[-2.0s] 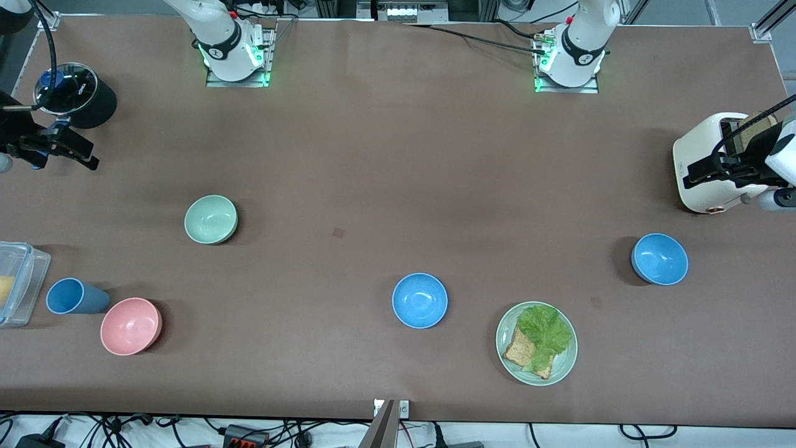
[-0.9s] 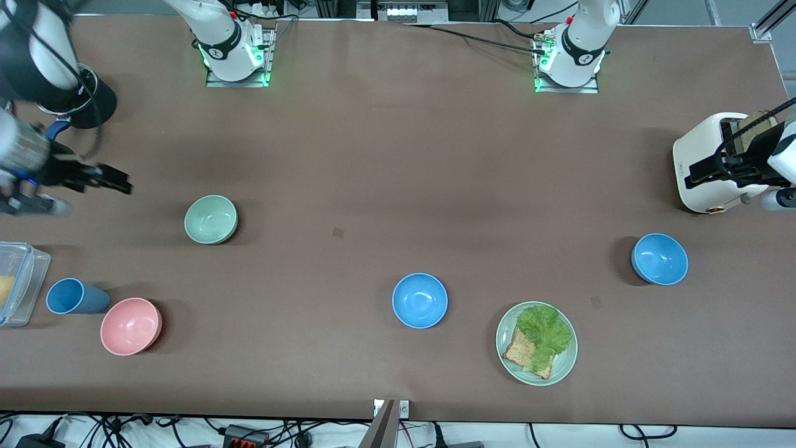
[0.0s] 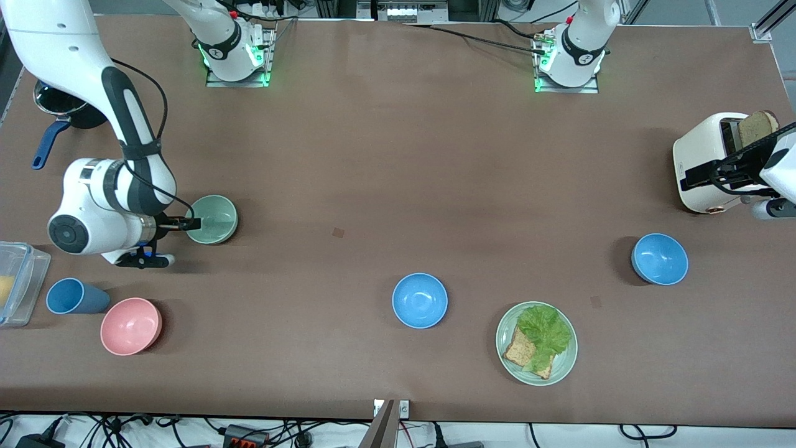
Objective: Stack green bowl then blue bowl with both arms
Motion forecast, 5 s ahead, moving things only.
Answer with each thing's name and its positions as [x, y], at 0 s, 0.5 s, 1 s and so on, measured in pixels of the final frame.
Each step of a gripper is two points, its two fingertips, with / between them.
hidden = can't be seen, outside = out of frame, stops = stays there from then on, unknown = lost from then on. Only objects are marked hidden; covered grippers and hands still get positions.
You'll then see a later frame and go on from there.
green bowl: [211, 219] [211, 219] [284, 215] [354, 207] [388, 191] [401, 185] stops
blue bowl: [659, 259] [659, 259] [659, 259] [659, 259] [659, 259] [659, 259] [656, 251] [641, 233] [578, 212] [511, 196] [465, 186]
robot's left gripper: [683, 186]/[728, 185] [695, 198]/[740, 195] [689, 240]/[727, 237] [679, 253]/[713, 250] [671, 256]/[698, 254] [678, 256]/[685, 256] [679, 254]/[681, 254] [669, 233]/[671, 233] [605, 209]/[607, 209] [529, 187]/[531, 187] [452, 176]/[453, 175]
robot's right gripper: [165, 220]/[196, 221] [186, 222]/[197, 222] [240, 230]/[242, 230] [332, 208]/[334, 208] [368, 187]/[370, 187] [373, 190]/[382, 189] [304, 211]/[340, 214] [215, 224]/[254, 236] [152, 232]/[194, 243] [74, 230]/[118, 240] [11, 213]/[61, 217]

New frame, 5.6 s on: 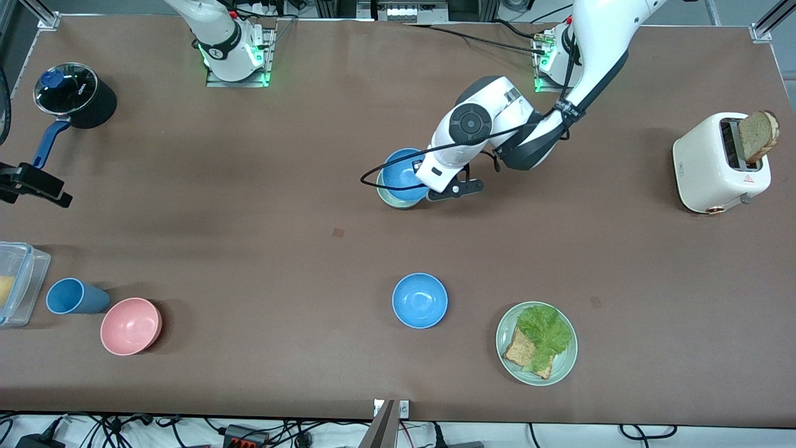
robot's left gripper: [432, 170]/[434, 170] [432, 174]/[434, 173] [425, 171]/[426, 171] [421, 174]/[428, 173] [423, 178]/[436, 175] [471, 210]/[497, 204] [548, 228]/[589, 224] [645, 208]/[693, 208] [674, 174]/[724, 172] [661, 165]/[710, 165] [659, 165]/[707, 165]
robot's right gripper: [18, 198]/[68, 202] [37, 175]/[86, 178] [45, 165]/[93, 169] [48, 161]/[95, 164] [53, 155]/[101, 158] [54, 156]/[101, 158] [51, 159]/[99, 162] [52, 160]/[100, 162] [55, 160]/[104, 162] stops

